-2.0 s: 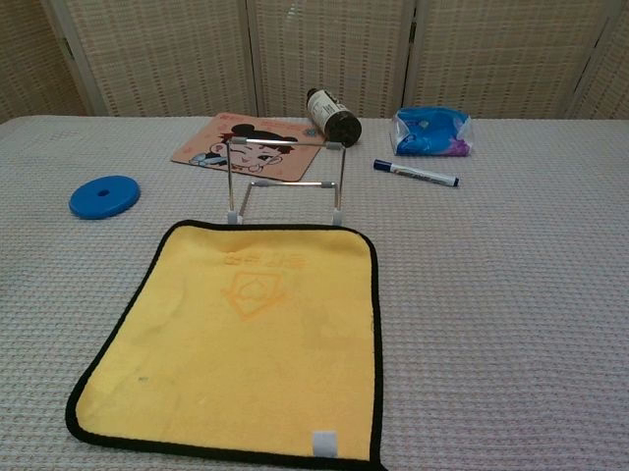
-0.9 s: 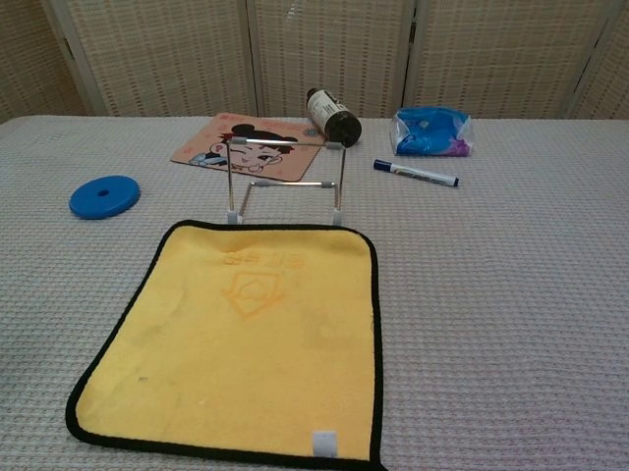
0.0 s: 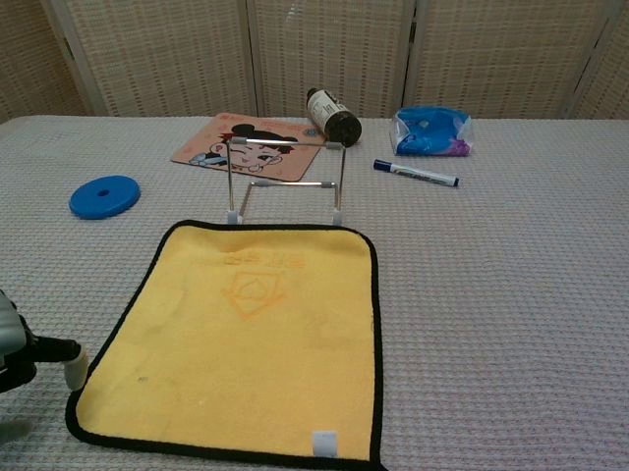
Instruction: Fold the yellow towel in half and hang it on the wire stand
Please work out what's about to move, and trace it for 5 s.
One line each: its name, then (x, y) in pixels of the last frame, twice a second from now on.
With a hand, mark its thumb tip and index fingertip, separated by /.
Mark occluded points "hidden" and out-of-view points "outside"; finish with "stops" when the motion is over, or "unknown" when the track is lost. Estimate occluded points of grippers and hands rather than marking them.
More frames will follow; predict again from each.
left robot hand: (27, 428)/(76, 388) (60, 423)/(100, 385) (75, 418)/(110, 380) (69, 419)/(98, 385) (84, 410)/(104, 389) (93, 401)/(103, 390) (100, 384)/(108, 374) (97, 388)/(105, 377) (94, 387)/(102, 376) (92, 386)/(100, 374) (89, 384)/(97, 372)
right robot hand: outside outside outside outside outside outside outside (501, 420)/(434, 380) (438, 469)/(388, 438) (398, 469)/(355, 434) (370, 459)/(339, 429)

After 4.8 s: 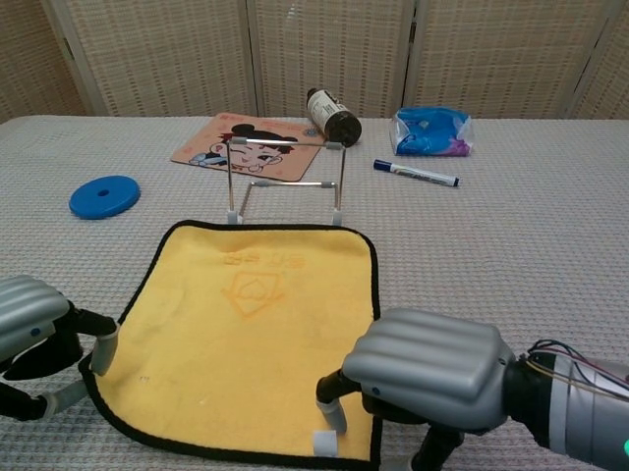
yellow towel with dark backing: (251, 340) (248, 339) (246, 337) (238, 328) (230, 337) (225, 334) (224, 326) (225, 321) (229, 317) (233, 318) (236, 319)
left robot hand: (90, 385)/(98, 373) (88, 383)/(96, 371) (84, 376)/(93, 364) (67, 348)/(77, 335) (19, 364)/(25, 345) (28, 346)/(31, 329) (75, 300)/(77, 288) (98, 280)/(99, 269) (104, 274)/(116, 262) (97, 265)/(124, 236) (77, 256)/(117, 203)
right robot hand: (378, 465)/(341, 431) (358, 451)/(337, 425) (340, 434)/(332, 415) (335, 408)/(329, 386) (363, 406)/(355, 381) (376, 385)/(368, 360) (359, 345)/(354, 322) (342, 323)/(338, 303) (334, 308)/(331, 289) (330, 293)/(327, 275) (326, 281)/(324, 263)

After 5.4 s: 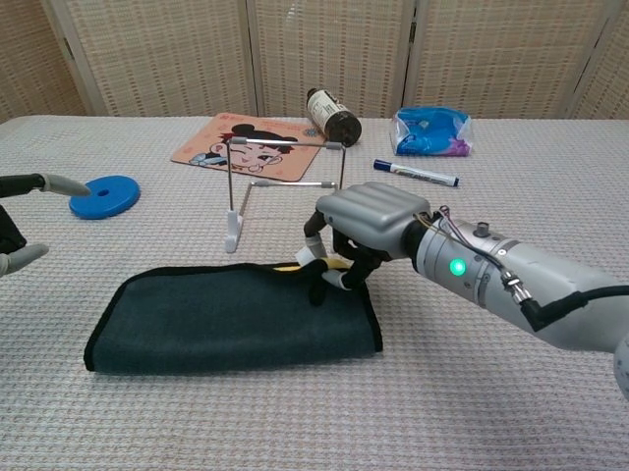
yellow towel with dark backing: (236, 319) (236, 318) (236, 318) (236, 318) (236, 318) (236, 318) (235, 317) (229, 309) (241, 242) (260, 176) (275, 134)
left robot hand: (48, 249)/(89, 192) (30, 244)/(75, 185) (9, 235)/(54, 174) (0, 241)/(44, 180) (0, 244)/(39, 182) (0, 245)/(34, 183) (0, 245)/(28, 183) (0, 240)/(22, 177) (0, 231)/(18, 168) outside outside
right robot hand: (323, 275)/(321, 258) (326, 269)/(284, 209) (369, 274)/(327, 230) (393, 297)/(360, 271) (379, 313)/(349, 290) (371, 311)/(344, 294) (360, 305)/(338, 294) (339, 275)/(319, 261) (320, 175)/(293, 149) (313, 84)/(285, 55) (310, 24)/(289, 0)

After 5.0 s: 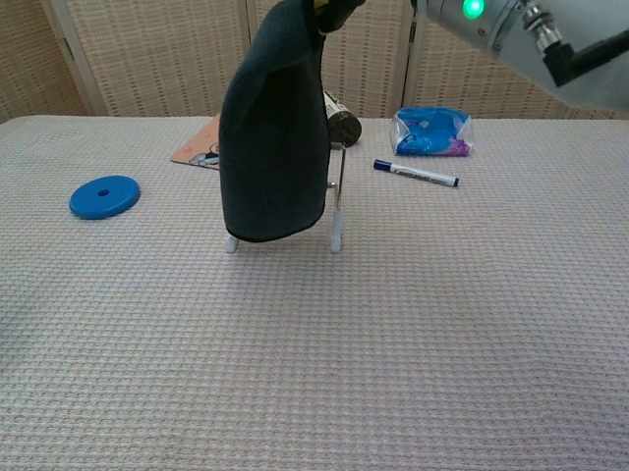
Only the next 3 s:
yellow towel with dark backing: (275, 134) (278, 139) (276, 151) (277, 167) (277, 182) stops
right robot hand: (310, 24)/(289, 0) (302, 42)/(285, 19) (302, 67)/(282, 42) (308, 79)/(279, 39) (332, 71)/(294, 12) (539, 87)/(505, 45) outside

